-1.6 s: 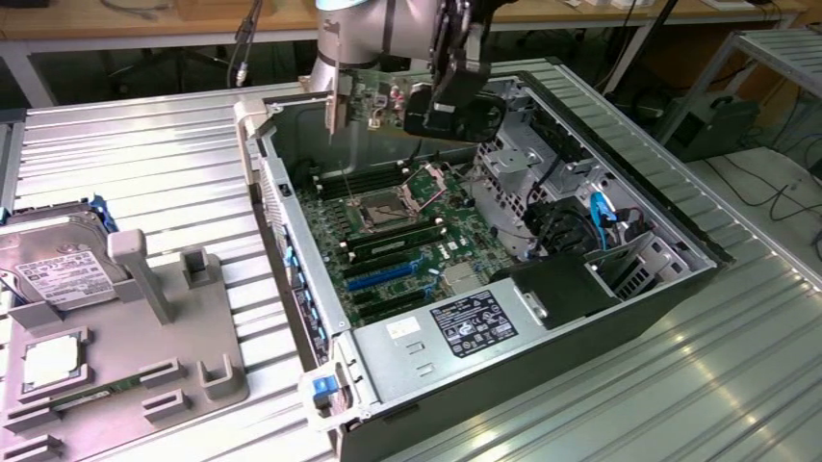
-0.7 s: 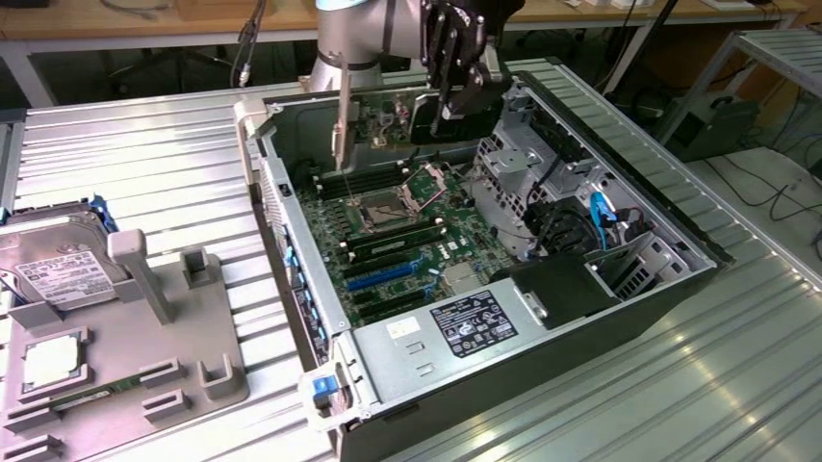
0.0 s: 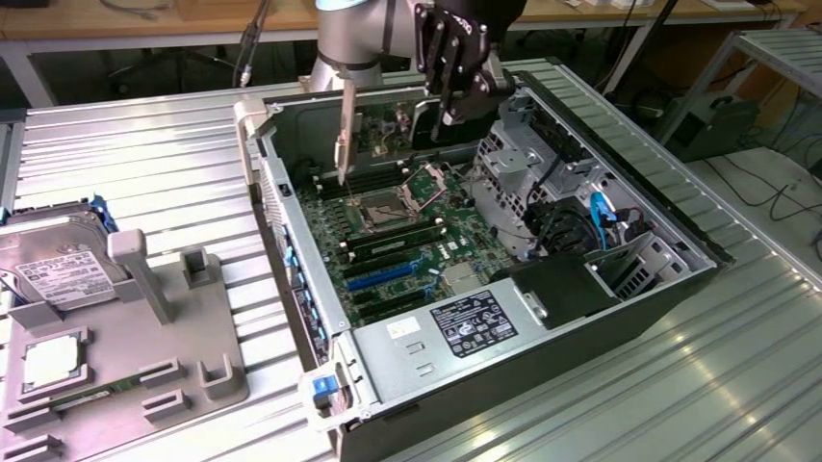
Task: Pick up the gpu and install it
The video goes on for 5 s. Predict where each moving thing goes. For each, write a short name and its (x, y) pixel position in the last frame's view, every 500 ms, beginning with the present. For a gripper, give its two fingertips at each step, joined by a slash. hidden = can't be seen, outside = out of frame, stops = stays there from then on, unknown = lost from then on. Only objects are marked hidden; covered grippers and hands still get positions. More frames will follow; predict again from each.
graphics card: (414, 130) (413, 134) (411, 139) (408, 145) (407, 151) (407, 155) (407, 166) (406, 175) (405, 181) (402, 190) (399, 200)
gripper: (432, 124)/(441, 137) (431, 128)/(439, 141) (430, 130)/(438, 143) (426, 138)/(434, 150) (425, 144)/(433, 156) (426, 148)/(434, 160) (424, 157)/(432, 169) (425, 166)/(433, 178) (423, 173)/(431, 185) (418, 181)/(425, 193) (420, 191)/(427, 204)

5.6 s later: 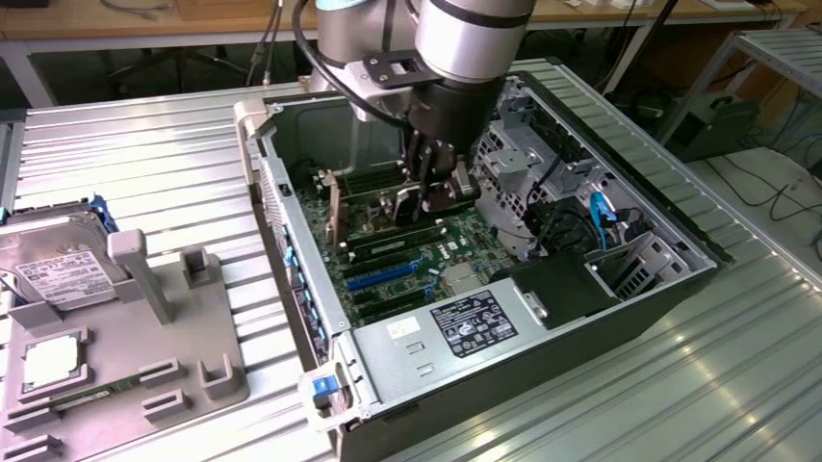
graphics card: (396, 210) (393, 216) (390, 221) (387, 226) (385, 232) (383, 237) (381, 243) (381, 247) stops
gripper: (415, 203)/(422, 215) (410, 210)/(417, 223) (408, 216)/(414, 229) (405, 221)/(412, 234) (405, 226)/(411, 239) (403, 231)/(410, 244) (402, 238)/(408, 250) (401, 241)/(407, 254) stops

